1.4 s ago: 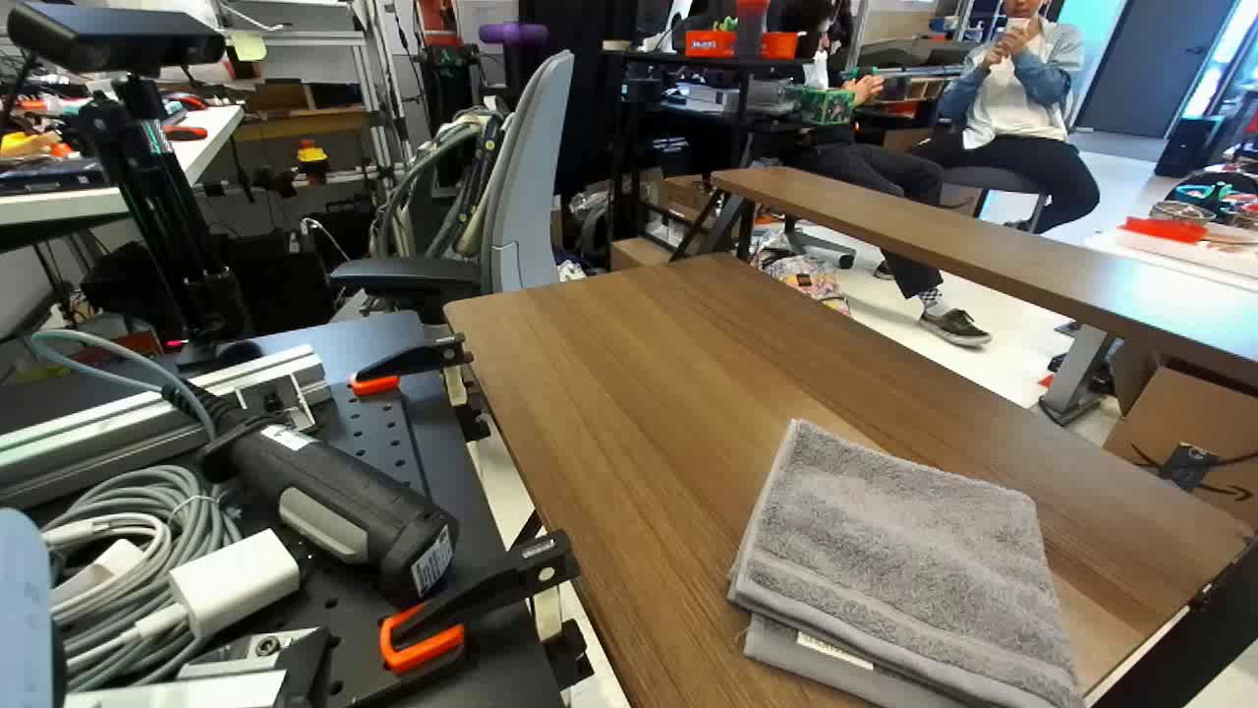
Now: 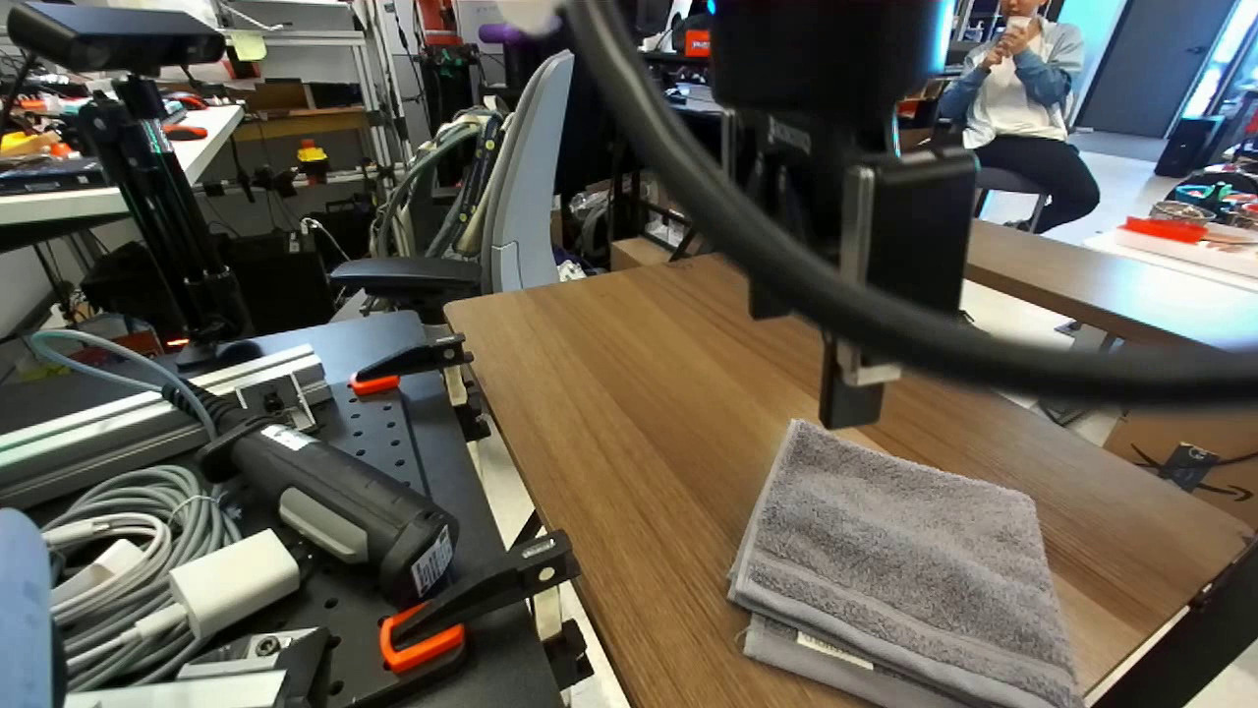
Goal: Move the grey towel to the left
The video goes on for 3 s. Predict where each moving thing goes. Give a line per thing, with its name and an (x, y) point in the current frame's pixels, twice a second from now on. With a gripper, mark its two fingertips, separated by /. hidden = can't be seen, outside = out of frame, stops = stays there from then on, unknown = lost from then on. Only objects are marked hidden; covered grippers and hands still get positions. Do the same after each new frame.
grey folded towel: (904, 568) (904, 568) (904, 568) (854, 500) (796, 421) (777, 367) (780, 360)
black robot gripper: (769, 315)/(849, 423) (831, 429)/(896, 552) (832, 488)/(878, 610) (790, 442)/(825, 535) (743, 380)/(769, 441) (732, 335)/(754, 382) (751, 287)/(778, 326)

